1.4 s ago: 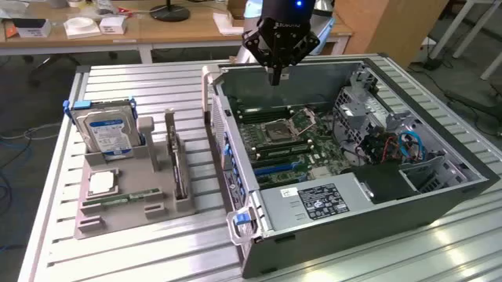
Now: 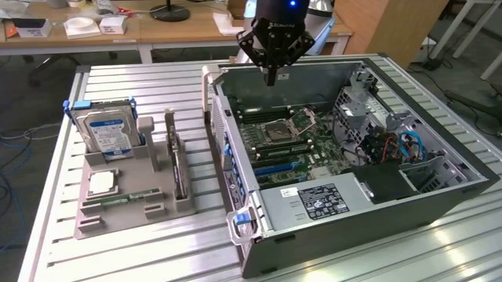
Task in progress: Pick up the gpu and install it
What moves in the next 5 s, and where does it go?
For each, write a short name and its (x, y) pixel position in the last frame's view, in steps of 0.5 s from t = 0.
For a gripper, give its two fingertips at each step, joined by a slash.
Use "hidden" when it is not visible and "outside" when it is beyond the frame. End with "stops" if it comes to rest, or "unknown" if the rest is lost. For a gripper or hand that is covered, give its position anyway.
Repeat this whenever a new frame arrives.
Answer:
gripper: (267, 85)/(267, 85) (261, 85)/(261, 86) (256, 86)/(256, 86) (247, 87)/(247, 87) (238, 88)/(238, 88) (230, 88)/(230, 88) (222, 89)/(222, 89) (215, 90)/(215, 90) (208, 90)/(208, 90) (201, 91)/(201, 91) (194, 92)/(194, 92)

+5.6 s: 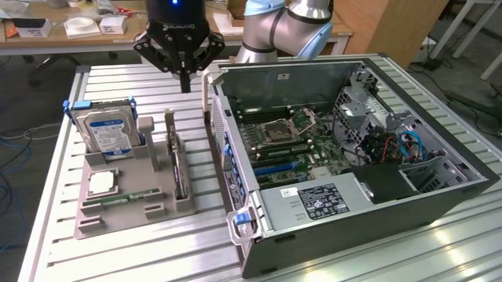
gripper: (185, 93)/(185, 93) (178, 93)/(178, 93) (170, 94)/(170, 94) (167, 94)/(167, 94) (167, 94)/(166, 94) (167, 94)/(166, 94) (167, 94)/(166, 94) (173, 94)/(161, 95) (178, 93)/(155, 95) (179, 93)/(152, 95) (178, 94)/(151, 97)

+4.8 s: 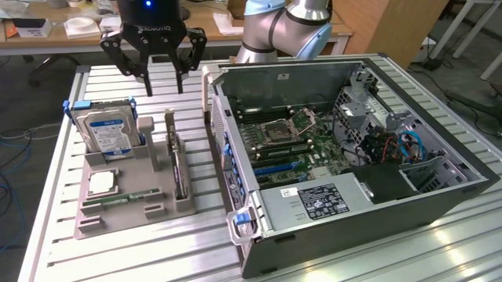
gripper: (179, 93)/(151, 96) (177, 95)/(150, 98) (176, 100)/(149, 102) (177, 105)/(150, 108) (178, 111)/(151, 114) (178, 115)/(152, 118) (179, 119)/(153, 122) (179, 122)/(153, 125) (180, 125)/(154, 129) (180, 128)/(154, 132) (180, 132)/(155, 135)

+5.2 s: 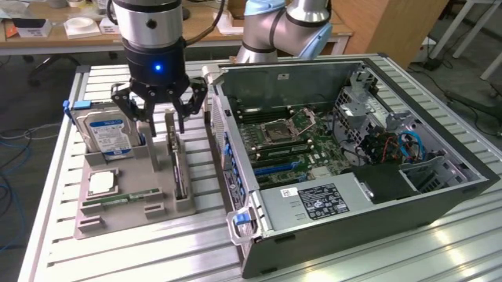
gripper: (181, 133)/(155, 136) (181, 136)/(156, 139) (181, 138)/(156, 141) (181, 138)/(156, 141) (182, 138)/(157, 141) (184, 138)/(160, 142) (185, 139)/(160, 143) (185, 141)/(161, 145) (185, 144)/(161, 147) stops

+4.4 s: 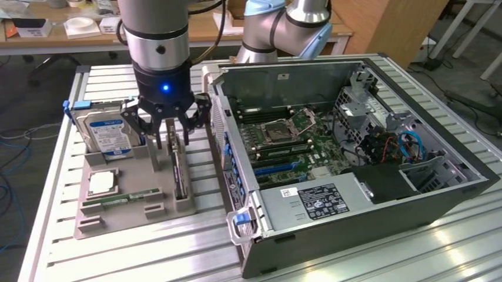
gripper: (185, 144)/(161, 148) (185, 145)/(161, 149) (185, 146)/(162, 150) (186, 148)/(162, 151) (186, 150)/(162, 153) (186, 152)/(162, 156) (187, 154)/(163, 158) (187, 156)/(163, 160) (187, 158)/(163, 162) stops

